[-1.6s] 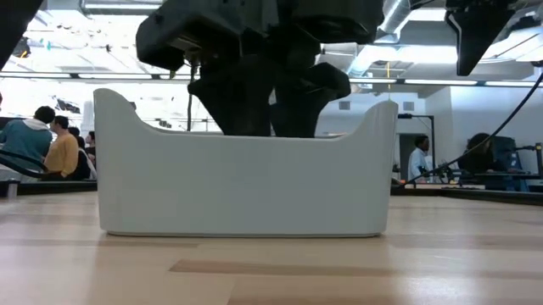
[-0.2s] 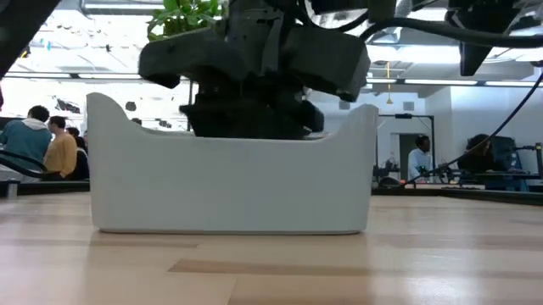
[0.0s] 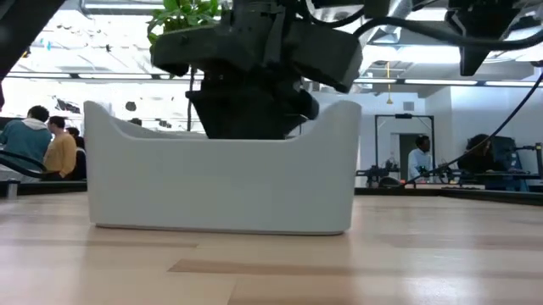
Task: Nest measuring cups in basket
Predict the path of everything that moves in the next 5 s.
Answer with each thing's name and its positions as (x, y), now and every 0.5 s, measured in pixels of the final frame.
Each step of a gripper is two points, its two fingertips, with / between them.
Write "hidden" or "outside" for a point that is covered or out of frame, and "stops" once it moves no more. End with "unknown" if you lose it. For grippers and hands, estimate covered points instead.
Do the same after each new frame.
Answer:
white plastic basket: (221, 173) (210, 172) (198, 172) (197, 172) (197, 172) (208, 173) (219, 174) (222, 175) (222, 175) (234, 175) (247, 175)
robot's left gripper: (259, 187)/(232, 189) (240, 139)/(216, 135) (259, 114)/(245, 108) (243, 123)/(230, 117) (276, 153)/(248, 146) (282, 199)/(250, 205) (276, 204)/(255, 211) (250, 176)/(246, 176) (242, 168)/(237, 167) (231, 195)/(218, 204) (254, 213)/(245, 222)
robot's right gripper: (470, 77)/(467, 77) (469, 77)/(465, 77) (468, 77)/(465, 77) (468, 77)/(465, 77) (464, 77)/(461, 76) (475, 47)/(472, 50) (499, 15)/(496, 22) stops

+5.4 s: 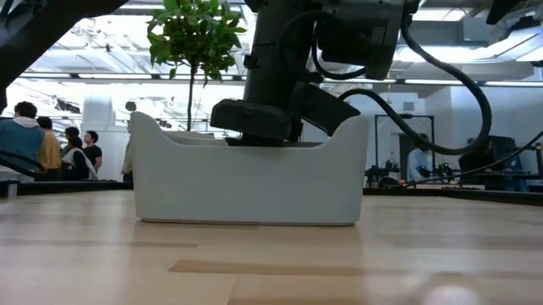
white plastic basket: (249, 175) (235, 175) (236, 175) (233, 175) (230, 175) (220, 175) (215, 175) (213, 175) (213, 175) (213, 175) (205, 171)
robot's left gripper: (250, 211)/(249, 213) (253, 179)/(242, 187) (286, 184)/(274, 196) (273, 195)/(264, 208) (266, 206)/(259, 216) (261, 210)/(260, 211) (247, 193)/(247, 193) (260, 158)/(260, 158) (157, 135)/(157, 135) (180, 158)/(172, 158) (166, 190)/(150, 198)

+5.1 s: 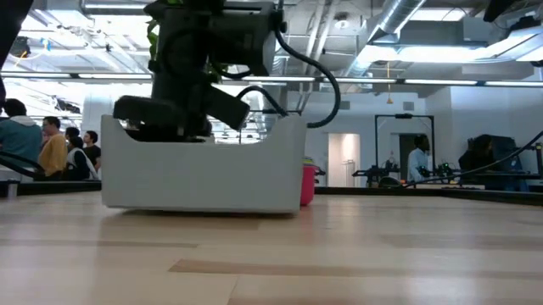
white plastic basket: (203, 170) (211, 175) (206, 156) (190, 164) (181, 175) (182, 175) (183, 175) (184, 175) (171, 175) (160, 174) (180, 172)
robot's left gripper: (170, 193)/(155, 201) (176, 197)/(160, 204) (178, 202)/(176, 203) (167, 177)/(163, 177) (148, 190)/(130, 197) (164, 208)/(151, 224) (150, 222)/(145, 227) (149, 225)/(148, 226) (143, 203)/(135, 215) (114, 221)/(103, 235) (150, 230)/(148, 232)
robot's right gripper: (495, 12)/(491, 19) (505, 9)/(500, 18) (505, 10)/(500, 18) (505, 9)/(500, 18) (505, 9)/(500, 18) (502, 6)/(497, 15) (502, 6)/(497, 15) (502, 6)/(498, 15) (502, 6)/(498, 15) (502, 6)/(498, 15) (507, 4)/(502, 14)

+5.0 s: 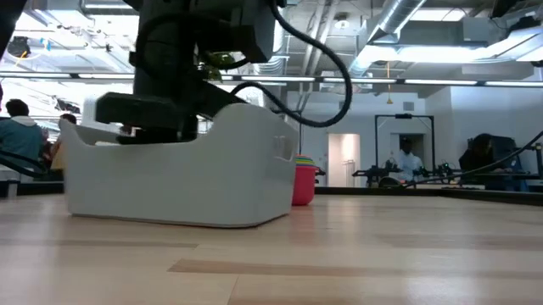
white plastic basket: (180, 172) (222, 176) (266, 176) (278, 176) (289, 176) (294, 176) (309, 176) (353, 177) (345, 177) (312, 176) (316, 176)
robot's left gripper: (150, 230)/(148, 232) (187, 236)/(187, 236) (238, 234)/(238, 234) (276, 218)/(276, 218) (264, 102)/(264, 102) (123, 154)/(123, 154) (171, 201)/(171, 201) (181, 191)/(181, 191) (96, 151)/(96, 151) (87, 103)/(87, 103) (183, 163)/(183, 163)
robot's right gripper: (507, 4)/(502, 14) (498, 3)/(493, 13) (435, 32)/(427, 37) outside/(418, 7) outside outside/(442, 6) (456, 6)/(447, 15) (464, 13)/(454, 21) (416, 13)/(406, 20) (335, 15)/(331, 25) (403, 2)/(398, 10)

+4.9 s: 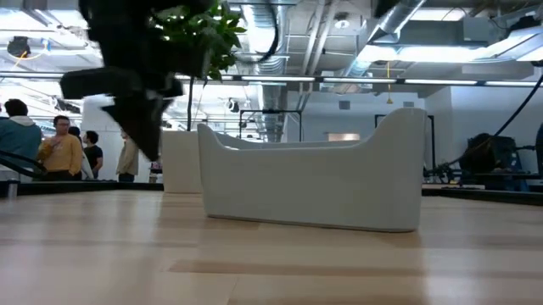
white plastic basket: (312, 176) (329, 176) (389, 178) stops
robot's left gripper: (153, 162)/(153, 162) (215, 169)/(215, 169) (159, 147)/(159, 147) (61, 135)/(61, 135) (54, 153)/(54, 153) (79, 155)/(79, 155) (89, 152)/(89, 152) (100, 149)/(100, 149) stops
robot's right gripper: (380, 9)/(376, 17) outside outside (353, 10)/(351, 20) (268, 18)/(270, 31) (276, 42)/(276, 51) (337, 122)/(338, 124) (371, 144)/(374, 145) (391, 145)/(405, 142) (384, 178)/(410, 172) (377, 205)/(412, 201)

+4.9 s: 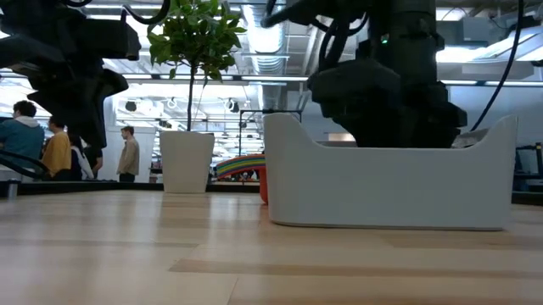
white plastic basket: (389, 178) (383, 176) (379, 174) stops
small blue measuring cup: hidden hidden hidden hidden hidden (365, 97) (327, 110) (276, 113) (250, 126) (236, 153) (221, 180)
robot's right gripper: (380, 205)/(414, 202) (355, 201)/(391, 202) (340, 222)/(378, 219) (348, 223)/(377, 221) (355, 202)/(379, 200) (371, 125)/(390, 126) (323, 116)/(341, 117) (270, 114)/(290, 123) (270, 130)/(292, 138) (268, 132)/(292, 140) (267, 131)/(296, 141)

